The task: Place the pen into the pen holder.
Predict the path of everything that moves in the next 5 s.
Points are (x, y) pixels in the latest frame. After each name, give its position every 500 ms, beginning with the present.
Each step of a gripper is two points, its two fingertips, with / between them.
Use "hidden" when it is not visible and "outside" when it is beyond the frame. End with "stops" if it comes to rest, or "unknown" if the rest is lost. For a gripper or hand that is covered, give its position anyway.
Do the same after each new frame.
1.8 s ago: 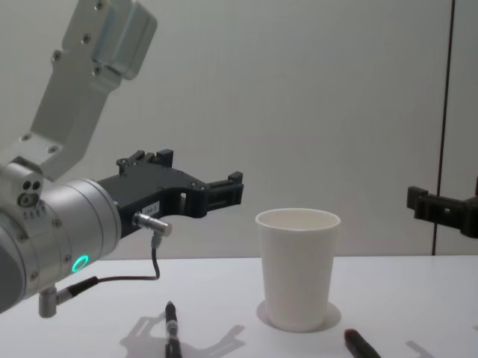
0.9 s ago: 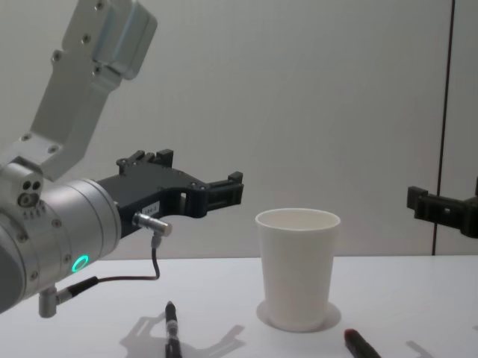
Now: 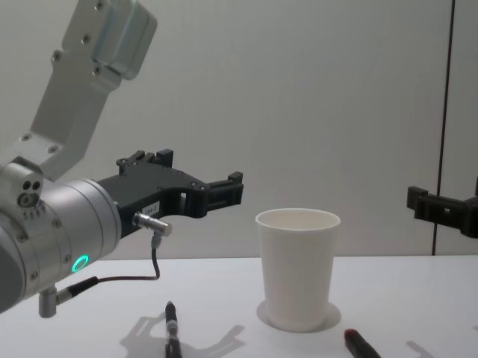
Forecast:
left gripper: (169, 160)/(239, 183) (169, 160)/(239, 183) (152, 169)/(223, 192) (135, 178)/(206, 201) (122, 191)/(194, 212) (125, 216)/(199, 233) (128, 241)/(204, 255) (132, 265)/(210, 276) (140, 286)/(217, 296) (141, 301)/(217, 312) (142, 316)/(216, 326)

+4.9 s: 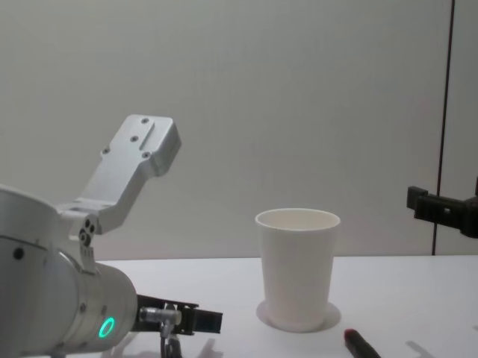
black pen with silver tip: (173, 336) (173, 336) (173, 336) (173, 336) (173, 336) (173, 336) (171, 336) (173, 338) (180, 340) (158, 317) (131, 272)
left gripper: (142, 314)/(217, 324) (144, 322)/(215, 331) (147, 329)/(214, 337) (151, 331)/(213, 338) (155, 332)/(208, 338) (157, 331)/(202, 336) (160, 329)/(190, 334) (170, 332)/(182, 334) (180, 335)/(189, 337) (161, 308)/(170, 311) (136, 260)/(145, 263)

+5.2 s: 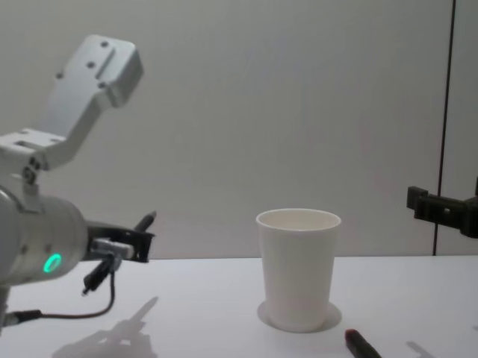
black pen with silver tip: (119, 253) (112, 217) (132, 192) (176, 169) (219, 171) (256, 172) (272, 174) (288, 176) (305, 179) (327, 189) (334, 194)
left gripper: (126, 239)/(135, 242) (118, 201)/(128, 205) (137, 174)/(149, 178) (181, 150)/(193, 155) (224, 150)/(237, 156) (261, 150)/(275, 158) (277, 153)/(291, 160) (292, 155)/(306, 162) (308, 159)/(324, 166) (330, 169)/(347, 177) (337, 173)/(354, 182)
right gripper: (411, 197)/(477, 186) (411, 197)/(477, 186) (411, 197)/(477, 186) (411, 197)/(477, 186) (411, 197)/(477, 186) (411, 197)/(477, 186) (411, 197)/(477, 186) (411, 197)/(477, 186) (411, 197)/(477, 186) (411, 197)/(477, 186) (403, 188)/(468, 177)

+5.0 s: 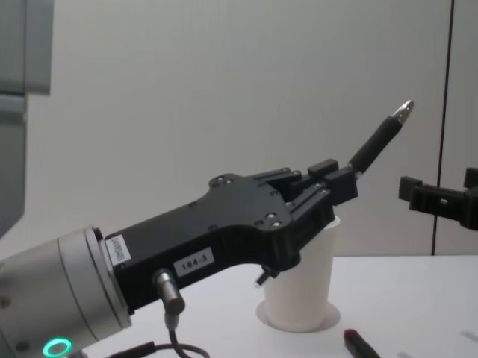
right gripper: (403, 188)/(468, 177) (413, 177)/(468, 172) (438, 164)/(472, 172) (446, 136)/(467, 167) (434, 122)/(449, 167) (392, 130)/(412, 173) (353, 130)/(381, 171) (341, 120)/(367, 161) (341, 121)/(365, 157) (344, 125)/(360, 154) (349, 131)/(359, 150)

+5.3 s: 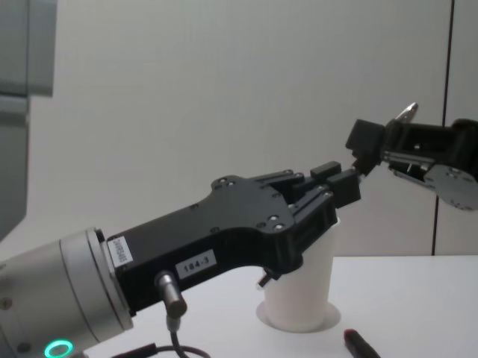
black pen with silver tip: (338, 196) (339, 196) (340, 197) (364, 189) (393, 179) (415, 156) (424, 115) (405, 103) (379, 98) (353, 122) (327, 151)
left gripper: (340, 175)/(357, 185) (331, 170)/(372, 191) (321, 164)/(387, 196) (319, 162)/(391, 198) stops
right gripper: (353, 135)/(358, 148) (353, 135)/(359, 148) (354, 136)/(360, 148) (377, 130)/(383, 141) (405, 123)/(411, 134) (426, 102)/(433, 112) (437, 60)/(446, 69) (409, 56)/(419, 60) (372, 60)/(383, 59) (343, 88)/(355, 84) (317, 117)/(328, 113)

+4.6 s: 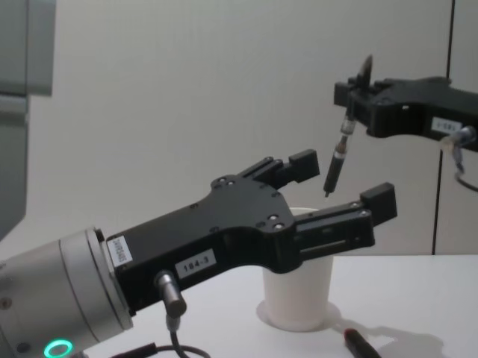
black pen with silver tip: (348, 127) (322, 157) (301, 173) (318, 251) (311, 250) stops
left gripper: (317, 162)/(392, 199) (317, 162)/(392, 199) (317, 162)/(392, 199) (317, 162)/(392, 199) (317, 162)/(392, 199) (317, 162)/(392, 199) (302, 165)/(376, 198) (272, 168)/(343, 195) (239, 169)/(308, 192) (203, 166)/(272, 189) (184, 162)/(254, 186)
right gripper: (337, 94)/(350, 89) (311, 122)/(323, 119) (291, 138)/(302, 134) (272, 145)/(301, 137) (260, 148)/(311, 135) (280, 121)/(336, 112) (302, 135)/(359, 125) (356, 169)/(419, 158) (406, 195)/(474, 184) (411, 197)/(477, 186) (409, 199)/(476, 188)

